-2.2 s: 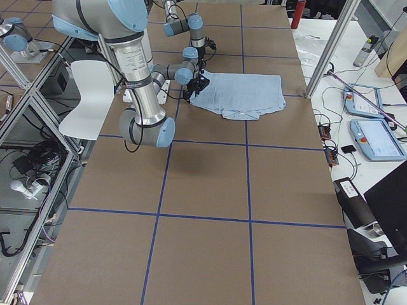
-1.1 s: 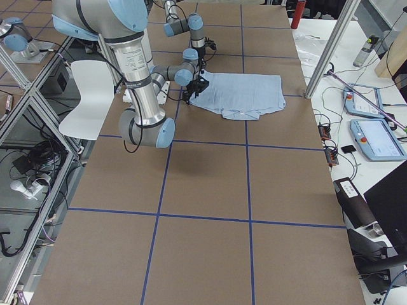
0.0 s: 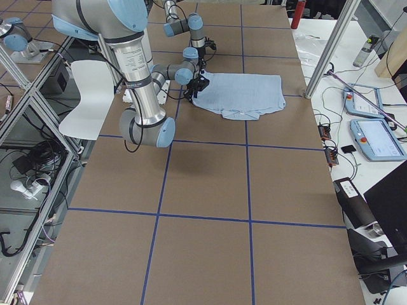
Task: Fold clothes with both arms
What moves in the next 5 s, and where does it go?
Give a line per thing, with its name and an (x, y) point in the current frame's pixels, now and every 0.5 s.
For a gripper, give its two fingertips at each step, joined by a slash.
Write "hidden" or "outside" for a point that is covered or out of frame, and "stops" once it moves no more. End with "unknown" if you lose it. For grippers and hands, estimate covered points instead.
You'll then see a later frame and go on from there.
light blue shirt: (238, 95) (239, 95) (239, 94) (225, 91) (211, 89) (212, 87) (215, 86) (218, 85) (222, 86) (224, 88) (226, 89)
robot's left gripper: (203, 73)/(203, 74) (203, 73)/(203, 73) (201, 69)/(201, 69) (192, 62)/(192, 62) (174, 52)/(174, 52) (179, 47)/(179, 47) (198, 48)/(198, 49) (214, 52)/(214, 52) (227, 57)/(227, 57) (237, 63)/(237, 63) (239, 64)/(239, 65)
robot's right gripper: (195, 98)/(191, 102) (194, 99)/(194, 99) (193, 92)/(193, 93) (186, 88)/(185, 88) (176, 76)/(176, 76) (182, 73)/(182, 74) (205, 73)/(205, 73) (224, 77)/(224, 77) (237, 83)/(237, 83) (242, 86)/(242, 86) (244, 88)/(244, 89)

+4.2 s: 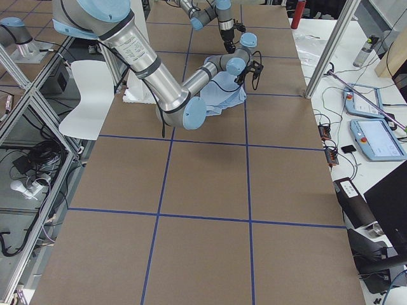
robot's left gripper: (232, 60)/(232, 60) (238, 64)/(238, 64) (238, 64)/(240, 65) (239, 58)/(244, 62) (242, 40)/(246, 45) (246, 11)/(247, 17) outside outside outside outside outside/(230, 1)
robot's right gripper: (240, 85)/(240, 85) (243, 87)/(243, 88) (246, 86)/(244, 90) (249, 78)/(243, 88) (254, 76)/(251, 88) (262, 100)/(266, 112) (256, 147)/(263, 163) (242, 174)/(247, 195) (231, 187)/(235, 209) (228, 195)/(228, 217) (229, 195)/(227, 216)

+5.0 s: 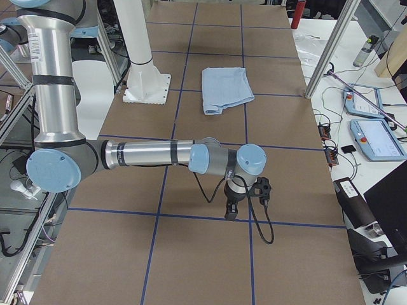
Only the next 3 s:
robot's right gripper: (229, 194)/(228, 216) (230, 192)/(229, 213) (231, 189)/(230, 211) (229, 189)/(228, 211) (220, 198)/(218, 221) (221, 205)/(220, 228) (223, 204)/(221, 227)

